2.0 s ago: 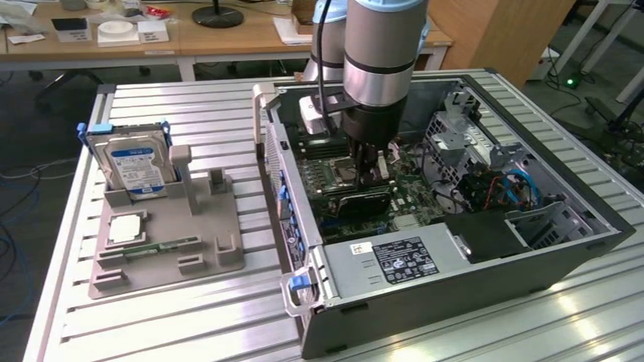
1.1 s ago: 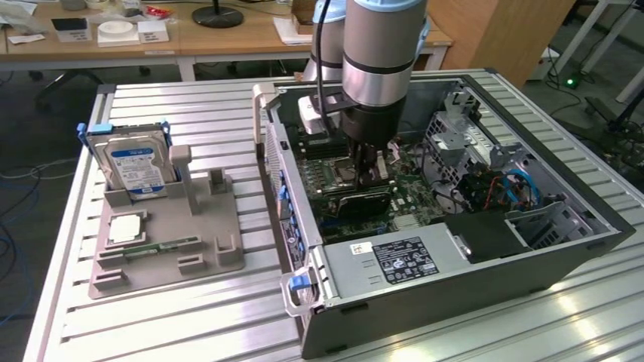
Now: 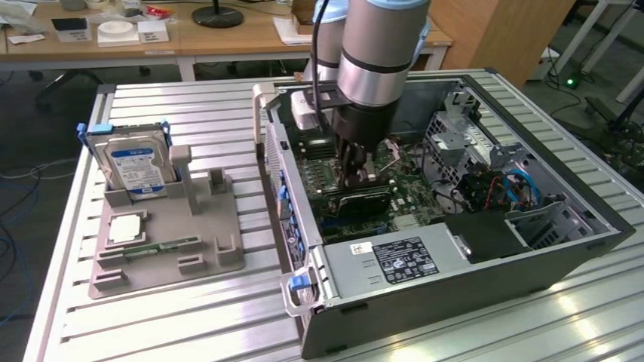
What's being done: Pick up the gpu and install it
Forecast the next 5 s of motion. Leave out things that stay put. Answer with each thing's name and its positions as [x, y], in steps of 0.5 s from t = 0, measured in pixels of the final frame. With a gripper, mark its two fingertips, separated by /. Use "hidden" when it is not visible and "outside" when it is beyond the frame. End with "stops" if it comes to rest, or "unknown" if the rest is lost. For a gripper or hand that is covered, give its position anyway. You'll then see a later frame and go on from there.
gripper: [345, 191]/[345, 191] [340, 191]/[340, 192] [331, 193]/[332, 193] [324, 194]/[324, 194] [320, 191]/[320, 192] [319, 188]/[319, 188] [317, 186]/[317, 187] [309, 187]/[310, 188] stops

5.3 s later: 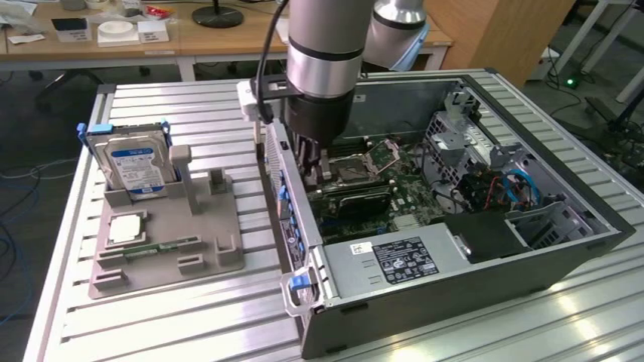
gripper: [306, 190]/[306, 190] [305, 191]/[305, 192] [309, 191]/[309, 191] [314, 190]/[314, 190] [319, 189]/[319, 190] [323, 189]/[323, 190] [330, 189]/[330, 190] [336, 190]/[336, 190] [341, 191]/[341, 191] stops

